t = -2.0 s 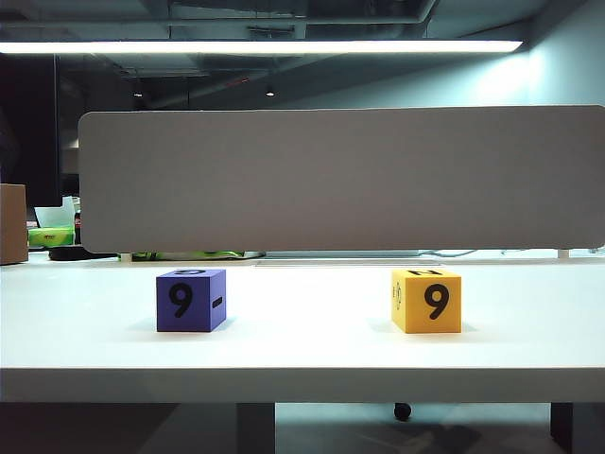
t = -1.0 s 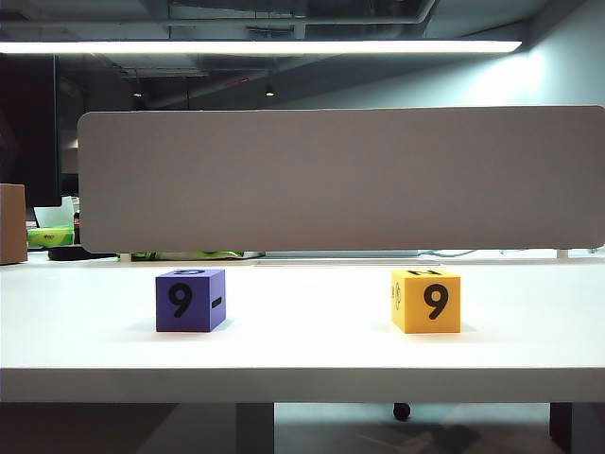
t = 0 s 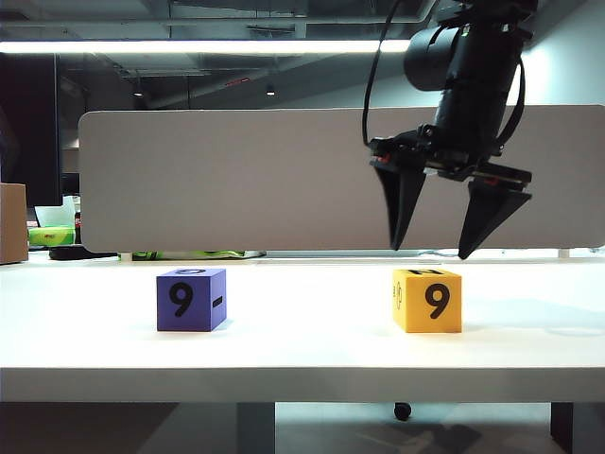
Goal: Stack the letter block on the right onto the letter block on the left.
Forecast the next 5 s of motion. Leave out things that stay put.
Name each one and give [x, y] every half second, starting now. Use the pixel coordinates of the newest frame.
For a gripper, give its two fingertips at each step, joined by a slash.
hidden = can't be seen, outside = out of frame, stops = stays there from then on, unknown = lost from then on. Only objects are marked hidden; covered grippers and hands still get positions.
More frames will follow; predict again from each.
yellow number block: [426, 301] [426, 301] [428, 301] [412, 282] [349, 207] [257, 178] [225, 214] [186, 207] [189, 239] [191, 242] [185, 246]
robot's right gripper: [394, 252]/[460, 261] [382, 267]/[447, 269] [385, 299]/[450, 299] [393, 294]/[444, 295] [336, 214]/[379, 221] [192, 185]/[238, 193] [199, 216]/[240, 213] [153, 201]/[203, 208] [162, 235]/[212, 242] [157, 239]/[234, 249] [150, 217]/[226, 229]

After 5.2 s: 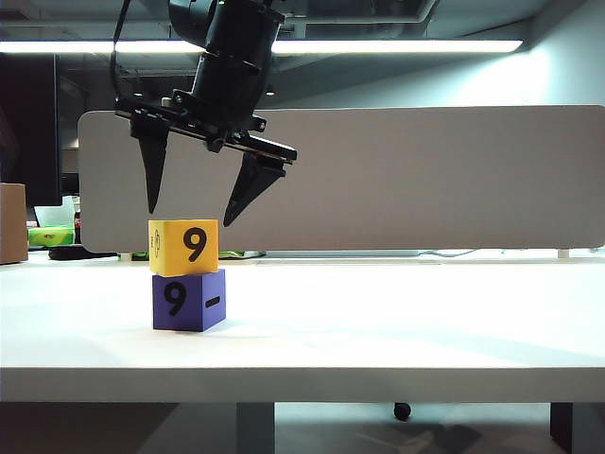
robot's right gripper: [149, 215]/[224, 228] [186, 77]/[186, 77] outside outside outside outside outside outside outside outside outside

